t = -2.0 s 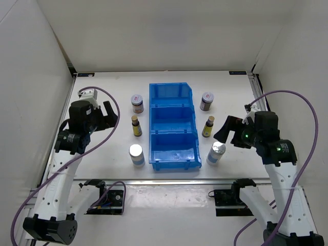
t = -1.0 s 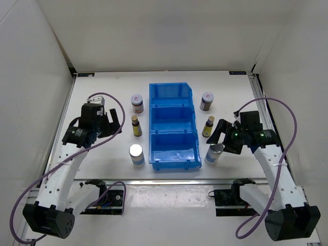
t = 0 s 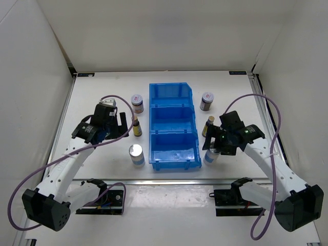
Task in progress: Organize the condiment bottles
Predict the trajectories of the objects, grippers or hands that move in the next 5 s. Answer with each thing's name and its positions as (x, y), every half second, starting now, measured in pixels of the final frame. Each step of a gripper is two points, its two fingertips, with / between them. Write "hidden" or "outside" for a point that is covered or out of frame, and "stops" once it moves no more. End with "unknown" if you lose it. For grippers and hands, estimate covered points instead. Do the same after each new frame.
silver-capped blue-label shaker: (212, 153) (214, 150) (205, 145) (190, 147) (188, 146) stops
silver-capped blue-label shaker: (137, 155) (137, 155) (137, 155) (137, 155) (137, 155) (136, 154) (137, 135) (165, 139) (165, 146) stops
robot's left gripper: (109, 134)/(127, 132) (109, 134)/(127, 132) (108, 134)/(125, 132) (113, 135)/(131, 133) (123, 143)/(140, 142) (127, 151)/(143, 150) (127, 135)/(140, 134) (160, 132)/(173, 134) (159, 139)/(175, 142) (156, 132)/(174, 135) (118, 119)/(138, 117)
robot's right gripper: (203, 148)/(220, 153) (208, 151)/(220, 153) (193, 132)/(206, 131) (183, 147)/(195, 145) (178, 136)/(197, 134) (184, 133)/(204, 131) (191, 138)/(211, 137) (198, 138)/(219, 138) (204, 140)/(225, 140) (208, 134)/(228, 135) (202, 124)/(214, 125)

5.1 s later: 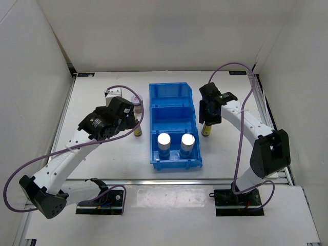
small yellow-label bottle: (208, 126) (205, 121) (200, 107) (189, 116) (186, 118) stops
small yellow-label bottle: (136, 126) (136, 126) (136, 126) (136, 126) (136, 126) (135, 125) (133, 123) (131, 122) stops
robot's left gripper: (111, 124)/(130, 121) (104, 126)/(123, 124) (105, 129)/(124, 126) (111, 128)/(129, 125) (116, 128)/(133, 125) (120, 123)/(136, 122) (126, 122)/(136, 121) (127, 121)/(133, 121) (129, 116)/(132, 116) (125, 106)/(137, 105) (123, 116)/(138, 116)
robot's right gripper: (203, 123)/(213, 123) (208, 120)/(213, 120) (201, 104)/(207, 104) (187, 111)/(192, 110) (179, 114)/(195, 111) (181, 106)/(200, 103) (188, 112)/(207, 110) (190, 114)/(210, 112) (191, 116)/(210, 114) (192, 118)/(212, 116) (193, 119)/(213, 117)

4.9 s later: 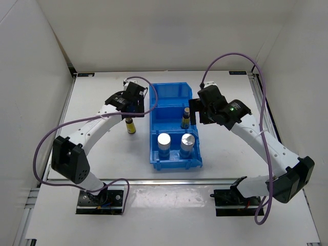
small yellow-label bottle: (130, 124) (130, 124) (129, 124) (147, 109) (162, 107) (161, 113) (161, 118) stops
short white-lidded jar: hidden hidden hidden hidden (207, 101) (207, 101) (207, 101) (207, 101) (207, 101) (207, 101) (206, 94)
robot's left gripper: (122, 114)/(138, 114) (124, 117)/(133, 117) (125, 117)/(132, 117) (133, 86)/(140, 85) (158, 102)/(164, 103) (158, 107)/(165, 108) (153, 106)/(170, 109) (108, 98)/(128, 96) (104, 115)/(122, 114) (105, 118)/(123, 118) (107, 118)/(125, 117)
robot's right gripper: (193, 119)/(212, 117) (193, 119)/(213, 117) (195, 121)/(214, 119) (197, 125)/(216, 123) (198, 129)/(218, 128) (199, 130)/(219, 129) (201, 130)/(221, 129) (204, 101)/(223, 102) (200, 108)/(216, 107) (203, 101)/(213, 100) (201, 95)/(213, 94)

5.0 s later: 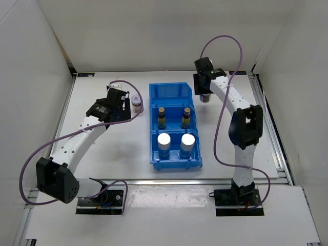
short white-lidded jar: (206, 93) (184, 87) (182, 95) (180, 96) stops
short white-lidded jar: (137, 104) (137, 104) (137, 104) (137, 104) (137, 104) (137, 104) (133, 106) (150, 75) (164, 95) stops
robot's left gripper: (107, 118)/(125, 117) (108, 119)/(126, 119) (108, 119)/(126, 119) (109, 119)/(126, 119) (114, 95)/(131, 93) (127, 100)/(142, 98) (128, 104)/(139, 103) (142, 68)/(155, 67) (157, 95)/(168, 95) (155, 92)/(170, 92) (111, 76)/(132, 74)
robot's right gripper: (200, 94)/(212, 92) (179, 87)/(190, 85) (176, 100)/(186, 97) (174, 98)/(188, 94) (187, 72)/(206, 69) (203, 100)/(223, 96) (209, 105)/(230, 102) (214, 118)/(235, 114) (218, 125)/(239, 122) (219, 130)/(241, 127) (222, 125)/(244, 124)

